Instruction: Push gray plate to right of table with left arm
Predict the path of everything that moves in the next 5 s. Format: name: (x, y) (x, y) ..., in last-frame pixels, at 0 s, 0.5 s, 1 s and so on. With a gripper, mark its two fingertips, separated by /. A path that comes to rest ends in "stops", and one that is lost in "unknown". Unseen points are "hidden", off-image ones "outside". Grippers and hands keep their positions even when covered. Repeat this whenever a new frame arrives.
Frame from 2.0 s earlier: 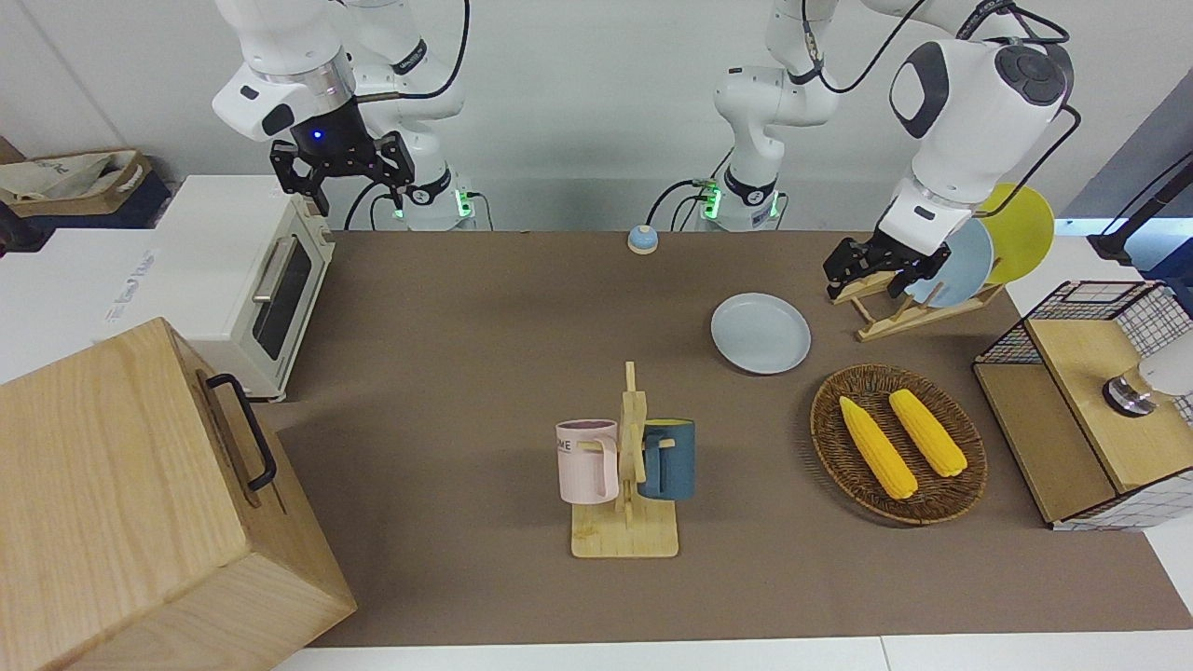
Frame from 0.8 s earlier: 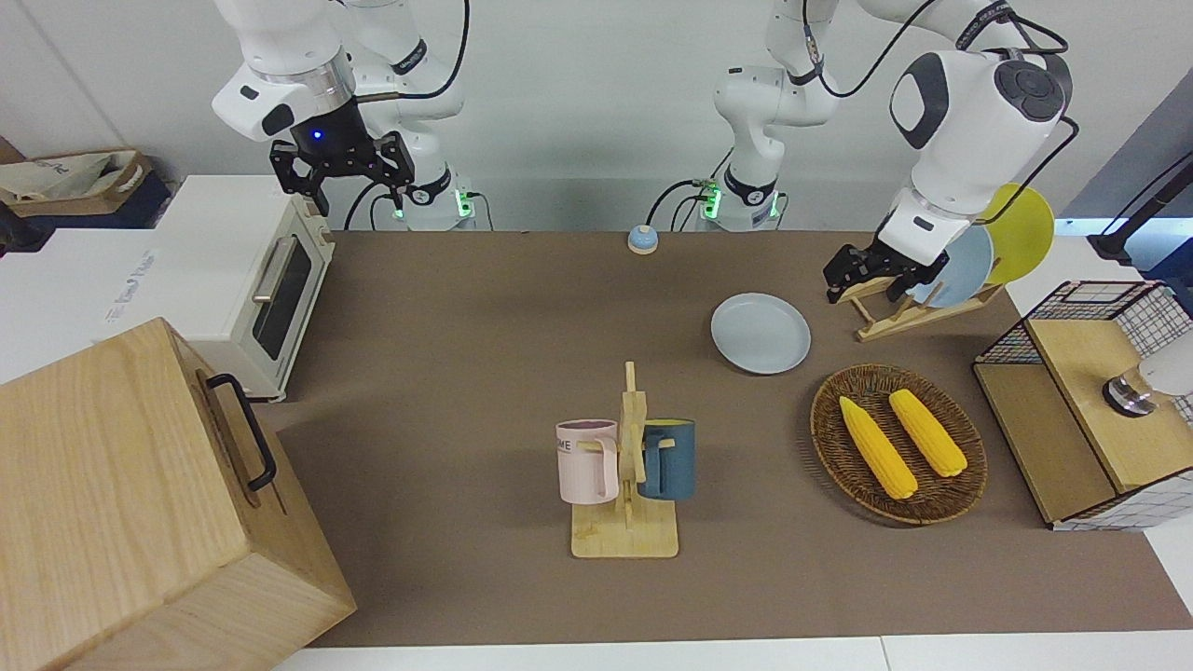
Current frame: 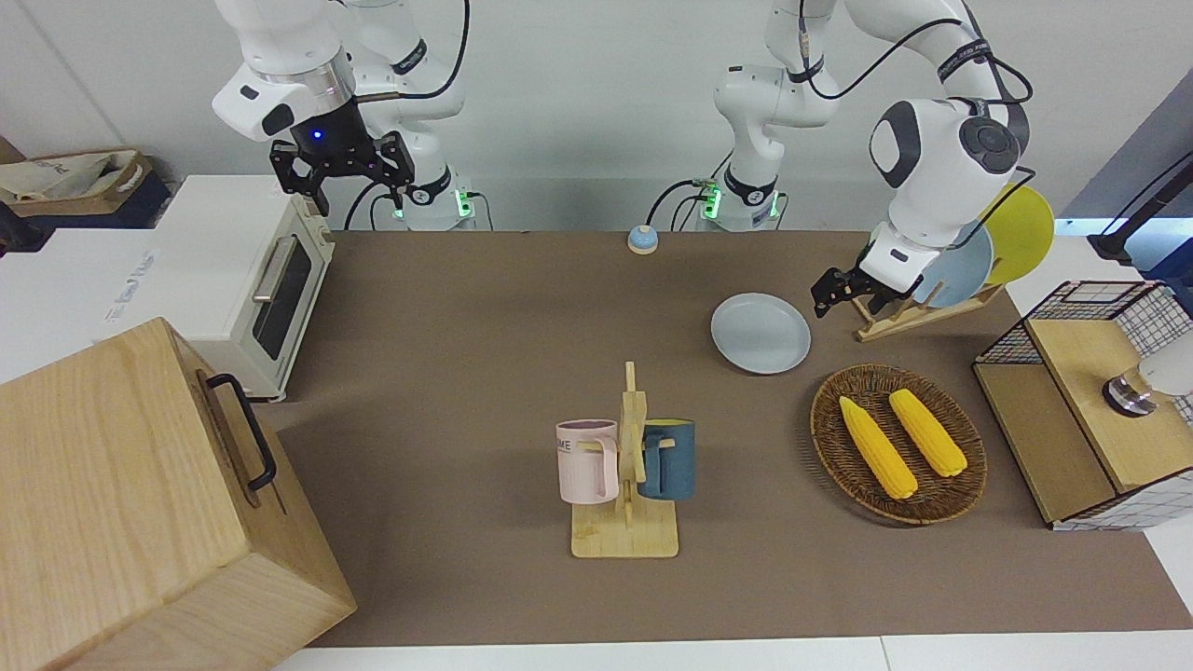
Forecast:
gray plate: (761, 332) (761, 332) (761, 332) (761, 332) (761, 332) (761, 332) (759, 333) (755, 335) (734, 335) (704, 333) (675, 332)
robot's left gripper: (820, 312)/(869, 309) (809, 315)/(857, 312) (799, 322)/(845, 319) (795, 328)/(838, 325) (788, 330)/(829, 327) (793, 332)/(818, 330) (799, 332)/(802, 332) (798, 332)/(800, 332) (781, 332)/(783, 331) (742, 327)/(744, 327) (712, 323)/(714, 322)

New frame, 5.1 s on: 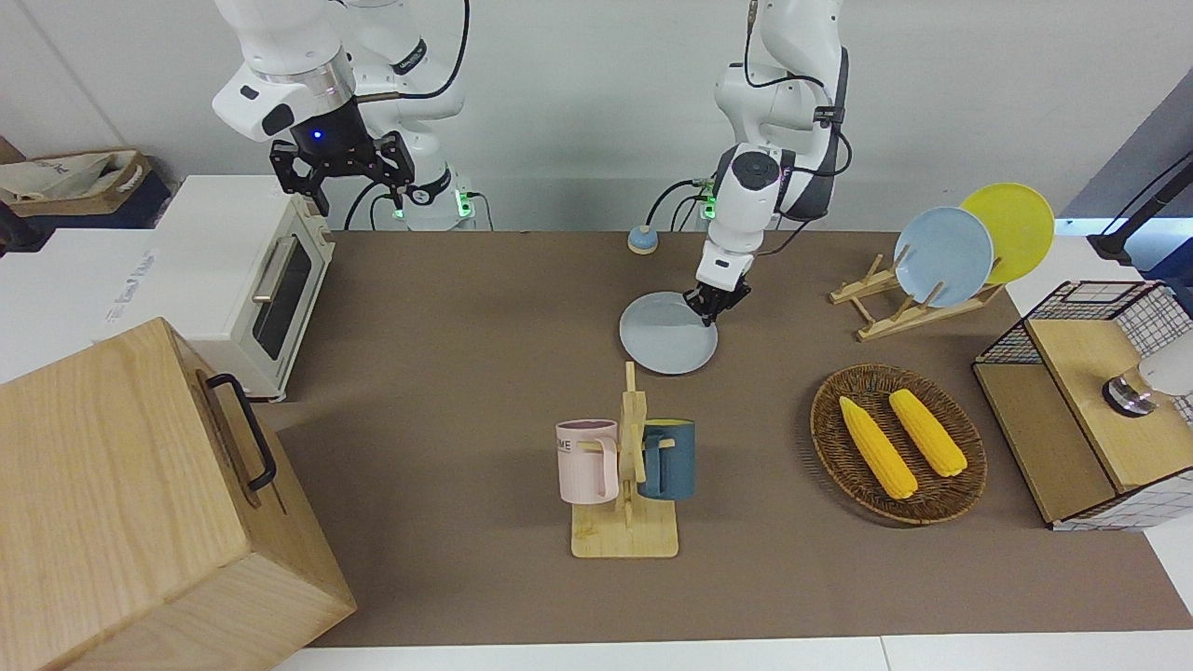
gray plate: (667, 332) (648, 335) (632, 335) (610, 335) (586, 336) (562, 337) (538, 339) (527, 339) (518, 339) stops
robot's left gripper: (707, 323)/(709, 323) (687, 325)/(689, 324) (672, 325)/(673, 324) (649, 323)/(650, 322) (624, 321)/(626, 321) (601, 323)/(603, 322) (576, 322)/(577, 322) (555, 322)/(557, 321) (546, 325)/(555, 320) (535, 328)/(565, 313) (533, 329)/(571, 309)

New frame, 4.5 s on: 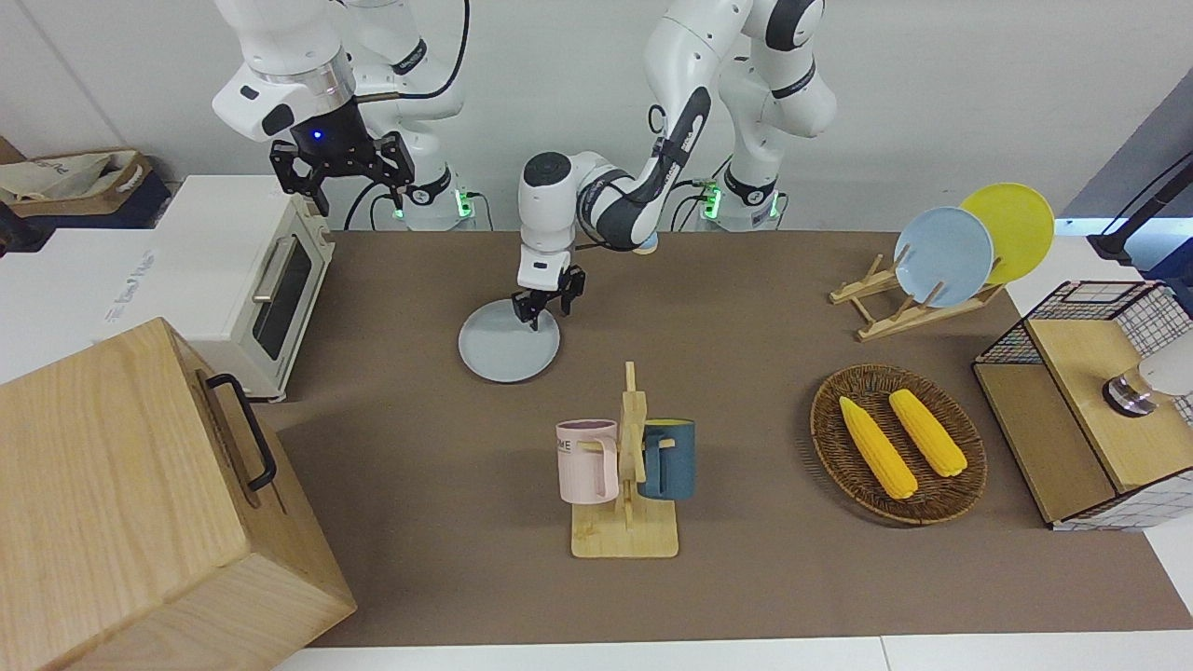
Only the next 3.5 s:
robot's left gripper: (536, 328)/(565, 314) (533, 329)/(570, 309) (535, 328)/(572, 308) (558, 328)/(600, 307) (657, 333)/(708, 314) (779, 315)/(835, 301) (827, 280)/(884, 269) (823, 269)/(878, 264)

